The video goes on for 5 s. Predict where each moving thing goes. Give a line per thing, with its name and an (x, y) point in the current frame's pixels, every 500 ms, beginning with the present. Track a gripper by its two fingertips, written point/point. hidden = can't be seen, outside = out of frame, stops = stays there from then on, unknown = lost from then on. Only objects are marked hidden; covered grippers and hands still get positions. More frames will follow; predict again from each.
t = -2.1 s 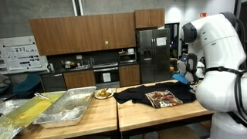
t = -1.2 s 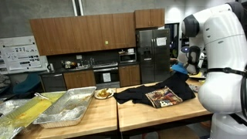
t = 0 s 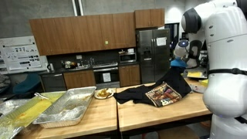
black printed t-shirt: (159, 91) (154, 90) (151, 92) (146, 95) (145, 96) stops
gripper: (174, 64)/(174, 64) (160, 58)/(160, 58) (146, 69)/(146, 69) (135, 86)/(135, 86) (134, 92)/(133, 93) (138, 91)/(135, 96) (140, 89)/(136, 94) (141, 85)/(137, 90) (144, 84)/(140, 89) (139, 84)/(136, 90) (140, 84)/(136, 90)

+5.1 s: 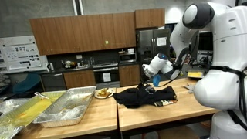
gripper: (140, 85)/(136, 90) (140, 85)/(136, 90) (140, 85)/(136, 90) (137, 85)/(134, 91) (132, 91)/(132, 98) (131, 92)/(132, 100) (128, 90)/(130, 98) (128, 95)/(130, 103) (129, 101)/(131, 107) (133, 102)/(133, 104) (130, 96)/(130, 96)

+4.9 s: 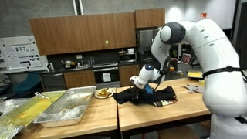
black printed t-shirt: (145, 96) (144, 95) (143, 97) (142, 100) stops
gripper: (131, 100)/(131, 100) (129, 87)/(129, 88) (130, 92)/(130, 93) (135, 108)/(135, 110) (134, 109)/(135, 116) (128, 89)/(129, 98) (118, 79)/(119, 87) (123, 77)/(123, 84) (124, 82)/(126, 89) (123, 88)/(126, 96) (118, 98)/(125, 106)

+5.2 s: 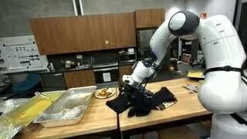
gripper: (118, 97)/(125, 105) (113, 99)/(121, 107) (114, 101)/(122, 109) (117, 108)/(126, 114) (114, 101)/(123, 106) (114, 102)/(123, 107) (115, 106)/(125, 110) (120, 109)/(125, 111) (123, 111)/(124, 111) (123, 109)/(124, 109) (126, 104)/(126, 104)

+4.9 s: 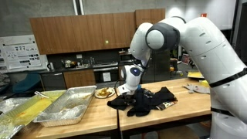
black printed t-shirt: (142, 101) (145, 101) (147, 101) (149, 101) (150, 103) (147, 103) stops
gripper: (125, 106)/(126, 106) (129, 99)/(129, 99) (135, 93)/(135, 94) (145, 96)/(145, 96) (148, 103)/(148, 103) (128, 100)/(131, 106) (115, 97)/(123, 107) (113, 96)/(121, 106) (116, 90)/(122, 100) (118, 90)/(122, 99) (122, 93)/(126, 103)

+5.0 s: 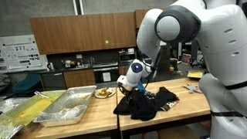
black printed t-shirt: (146, 103) (146, 103) (146, 103) (146, 103) (147, 102) (149, 101) (152, 100) (154, 100) stops
gripper: (122, 93)/(126, 103) (123, 97)/(126, 107) (124, 102)/(126, 109) (125, 106)/(125, 107) (124, 101)/(124, 101) (130, 86)/(130, 86) (146, 82)/(146, 82) (167, 90)/(167, 90) (157, 82)/(157, 87) (141, 72)/(137, 81) (131, 72)/(125, 80)

